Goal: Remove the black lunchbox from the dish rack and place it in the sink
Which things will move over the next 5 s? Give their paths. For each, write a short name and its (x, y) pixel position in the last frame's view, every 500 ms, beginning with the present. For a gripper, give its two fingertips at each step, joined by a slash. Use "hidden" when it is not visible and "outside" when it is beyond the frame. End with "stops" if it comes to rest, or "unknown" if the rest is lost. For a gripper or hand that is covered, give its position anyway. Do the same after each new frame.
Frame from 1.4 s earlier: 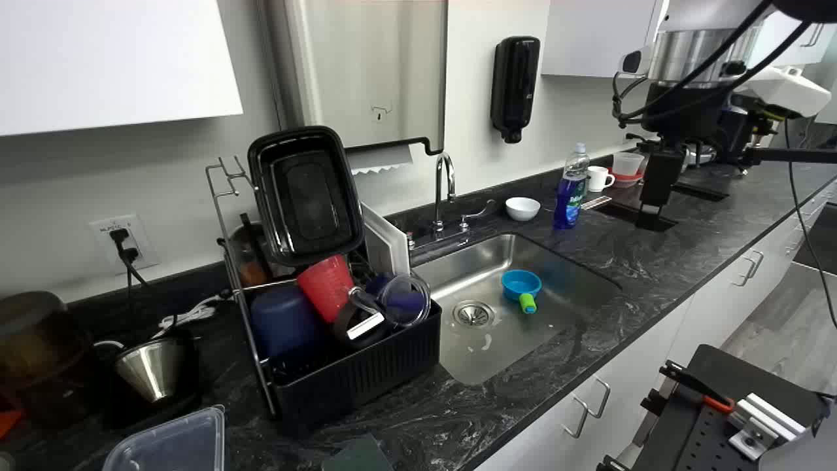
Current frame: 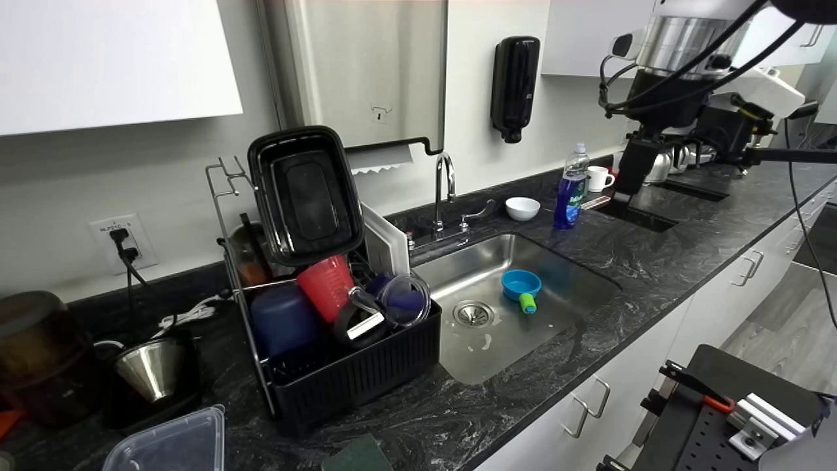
gripper: (621, 188)/(613, 212) (571, 198)/(560, 222) (526, 201)/(513, 227) (496, 200)/(478, 226) (468, 200)/(441, 221) (445, 200)/(413, 219) (437, 200)/(403, 220) (435, 200)/(401, 219) (408, 206)/(374, 222) (389, 184)/(352, 196) (369, 188)/(329, 198)

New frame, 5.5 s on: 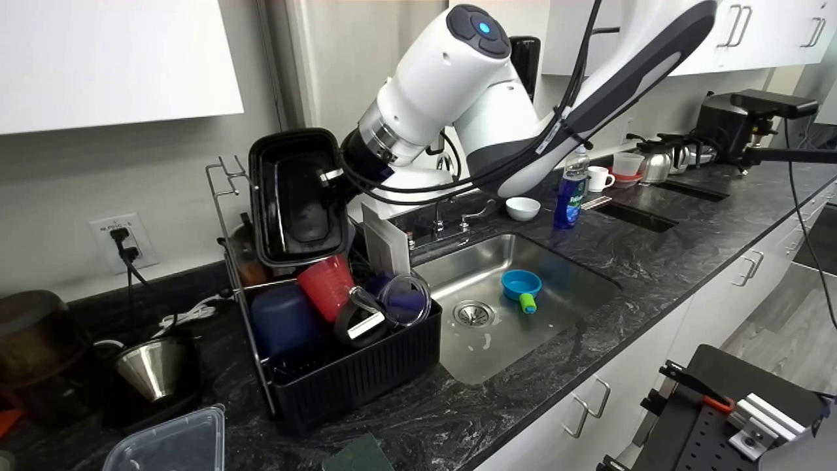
black plastic lunchbox: (299, 199) (290, 213) (289, 214) (297, 202) (305, 188) (312, 177) (323, 157) (348, 154) (378, 153) (410, 152) (438, 156)
gripper: (341, 200)/(321, 205) (326, 200)/(324, 201) (325, 197)/(323, 198) (322, 181)/(320, 182) (333, 166)/(330, 166) (343, 158)/(340, 158) (356, 135)/(354, 136) (383, 134)/(381, 134) (408, 125)/(405, 125) (442, 124)/(440, 124) (470, 135)/(468, 135)

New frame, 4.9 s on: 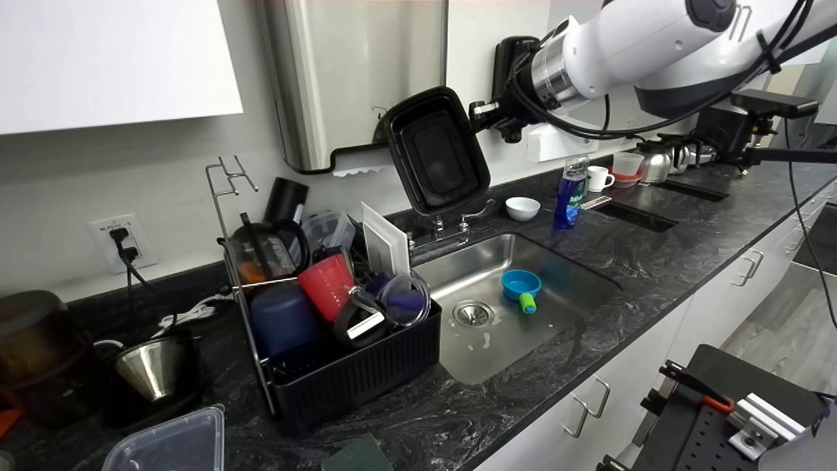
black plastic lunchbox: (437, 150) (449, 194) (460, 238) (465, 279) (473, 302) (474, 313) (474, 321) (473, 329) (480, 329) (483, 326) (490, 322)
gripper: (467, 132)/(465, 132) (484, 167)/(483, 168) (479, 212)/(477, 213) (483, 252)/(481, 252) (490, 274)/(488, 274) (494, 294)/(492, 294) (485, 308)/(483, 308) (481, 303)/(480, 303) (490, 303)/(488, 303) (491, 298)/(489, 298) (497, 293)/(495, 293)

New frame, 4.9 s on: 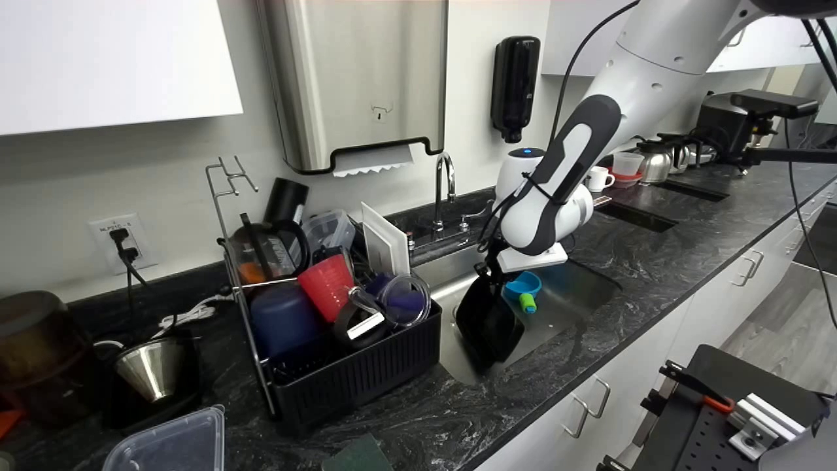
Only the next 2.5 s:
gripper: (496, 292)/(494, 293) (501, 297)/(498, 298) (511, 298)/(490, 303) (513, 294)/(481, 301) (489, 277)/(457, 287) (487, 251)/(454, 261)

